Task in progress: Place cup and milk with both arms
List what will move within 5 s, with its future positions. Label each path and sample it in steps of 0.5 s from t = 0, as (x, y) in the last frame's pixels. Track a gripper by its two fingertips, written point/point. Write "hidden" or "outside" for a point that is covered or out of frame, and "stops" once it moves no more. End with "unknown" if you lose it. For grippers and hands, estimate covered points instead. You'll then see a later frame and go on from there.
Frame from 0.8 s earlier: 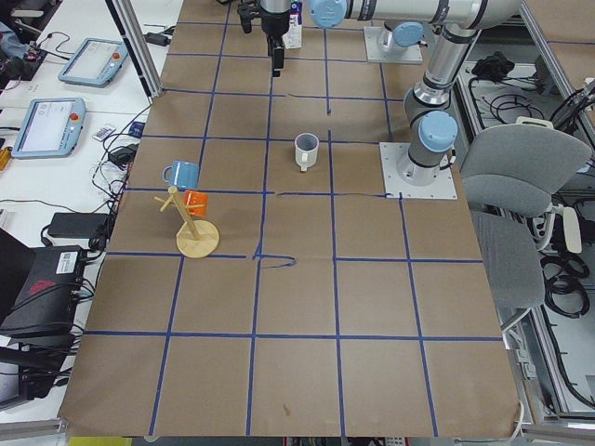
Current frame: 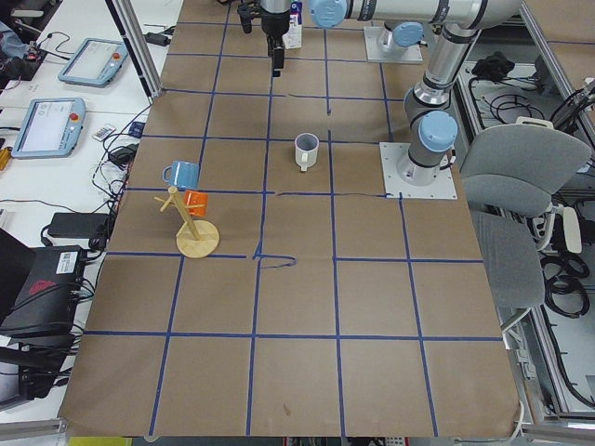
white mug: (307, 151) (307, 151) (307, 151) (307, 151) (307, 151) (307, 151) (307, 151) (306, 149) (302, 141) (299, 132) (297, 122)
left gripper: (276, 76)/(278, 69) (276, 76)/(278, 69) (278, 77)/(279, 69) (281, 82)/(282, 75) (286, 91)/(286, 83) (299, 119)/(299, 112) (306, 140)/(306, 132) (305, 142)/(305, 135) (301, 132)/(300, 126) (297, 123)/(296, 117) (295, 112)/(293, 106)

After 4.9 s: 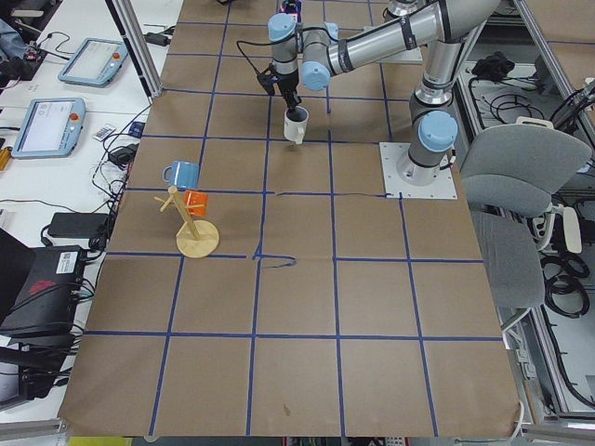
white mug: (296, 125) (304, 104) (312, 85) stops
blue and white milk carton: (290, 14) (283, 12) (276, 9) (276, 17) (278, 25) (286, 36) (293, 48) (300, 60) stops
left gripper: (294, 114)/(292, 109) (302, 94)/(299, 90) (310, 74)/(305, 73) (310, 73)/(305, 71) (309, 70)/(304, 69) (301, 71)/(297, 68) (292, 72)/(290, 68) (284, 73)/(284, 67) stops
right gripper: outside outside outside outside (278, 6)/(277, 2) (286, 18)/(285, 14) (293, 30)/(292, 25) (300, 41)/(300, 37) outside outside outside

